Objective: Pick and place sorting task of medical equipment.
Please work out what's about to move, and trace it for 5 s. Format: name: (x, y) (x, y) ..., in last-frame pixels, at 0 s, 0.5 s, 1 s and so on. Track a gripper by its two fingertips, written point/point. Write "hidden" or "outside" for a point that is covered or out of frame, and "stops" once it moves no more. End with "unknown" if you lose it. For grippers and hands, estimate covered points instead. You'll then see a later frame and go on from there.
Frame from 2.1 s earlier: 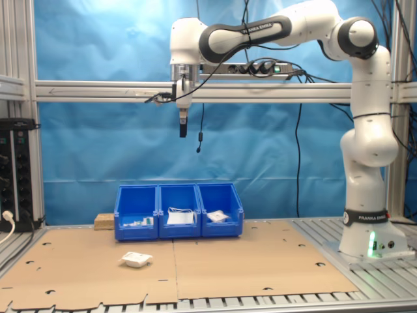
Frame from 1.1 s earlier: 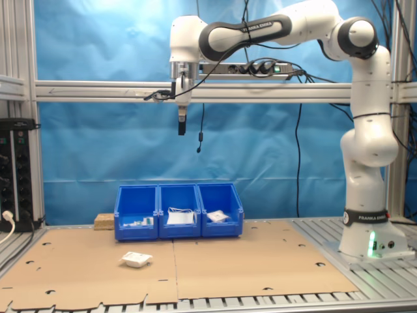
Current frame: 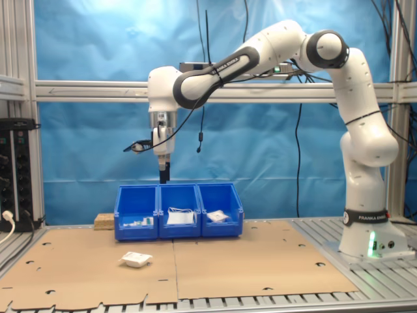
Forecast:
robot gripper: (163, 183)/(167, 180) (155, 207)/(160, 203) (147, 223)/(153, 219) (139, 241)/(147, 236) (136, 248)/(144, 244) (131, 249)/(139, 245) (131, 255)/(140, 250) (133, 257)/(142, 252) (132, 258)/(141, 253) (131, 259)/(140, 253) (131, 261)/(139, 255)

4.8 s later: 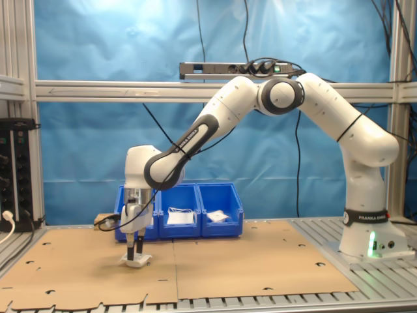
white medical blister pack: (136, 260) (136, 260) (136, 260) (136, 260) (135, 259) (134, 254) (134, 254) (143, 241) (166, 206) (186, 175) (203, 169)
robot gripper: (130, 260)/(139, 254) (132, 263)/(140, 258) (132, 265)/(141, 259) (130, 264)/(139, 258) (131, 264)/(139, 259) (134, 262)/(136, 260) (134, 261)/(136, 260) (143, 250)/(145, 248) (165, 213)/(168, 212) (186, 183)/(188, 181) (201, 175)/(203, 173)

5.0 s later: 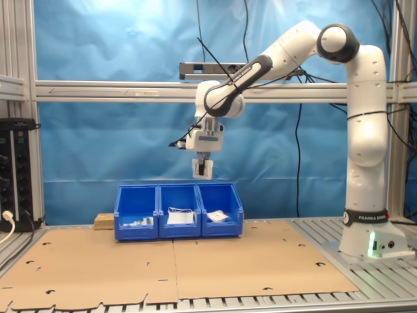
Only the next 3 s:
white medical blister pack: (203, 169) (214, 175) (216, 176) (217, 177) (218, 184) (219, 198) (219, 213)
robot gripper: (201, 175)/(203, 173) (213, 181)/(216, 180) (215, 183)/(217, 181) (216, 184)/(219, 182) (215, 184)/(219, 183) (209, 183)/(216, 182) (204, 183)/(214, 181)

